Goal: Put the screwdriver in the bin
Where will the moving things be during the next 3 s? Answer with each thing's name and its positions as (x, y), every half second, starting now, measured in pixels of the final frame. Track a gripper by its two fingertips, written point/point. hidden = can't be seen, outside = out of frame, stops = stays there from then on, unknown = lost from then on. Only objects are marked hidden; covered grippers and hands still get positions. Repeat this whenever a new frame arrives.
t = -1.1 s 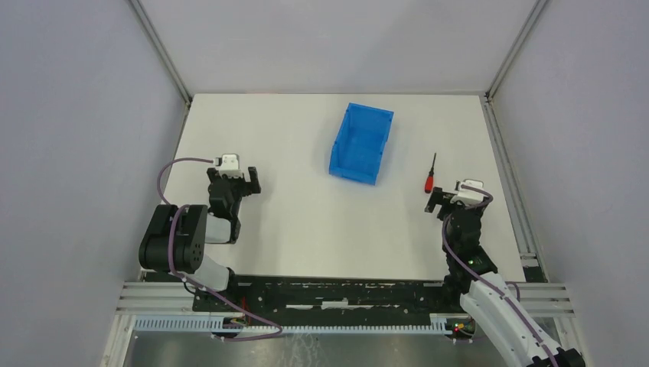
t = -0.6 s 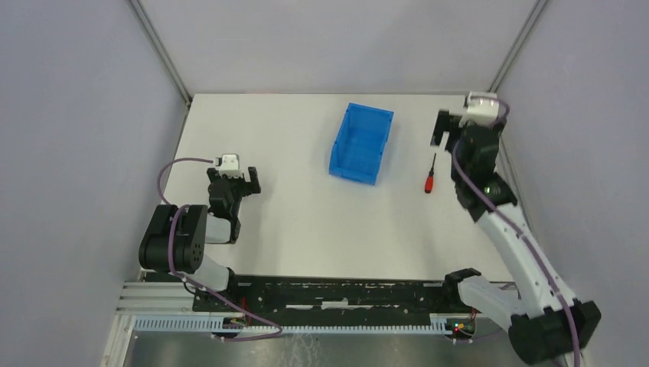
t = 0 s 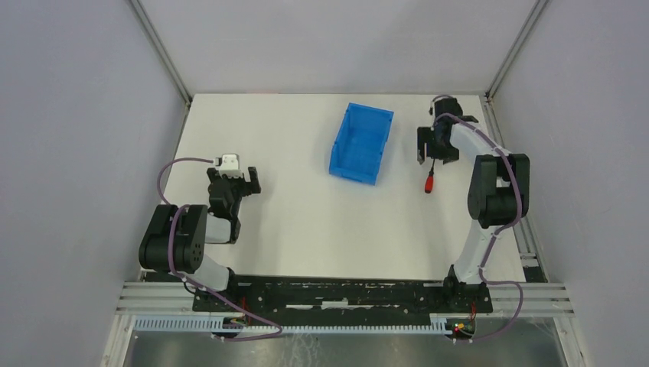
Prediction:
red-handled screwdriver: (431, 173) (434, 157) (422, 126) (360, 131) (356, 149) (348, 149) (347, 149)
right gripper: (421, 160)/(449, 161) (431, 156)/(439, 156) (419, 123)/(427, 123) (357, 129)/(366, 129) (352, 130)/(378, 131) (412, 106)/(470, 112) (429, 170)/(480, 176)

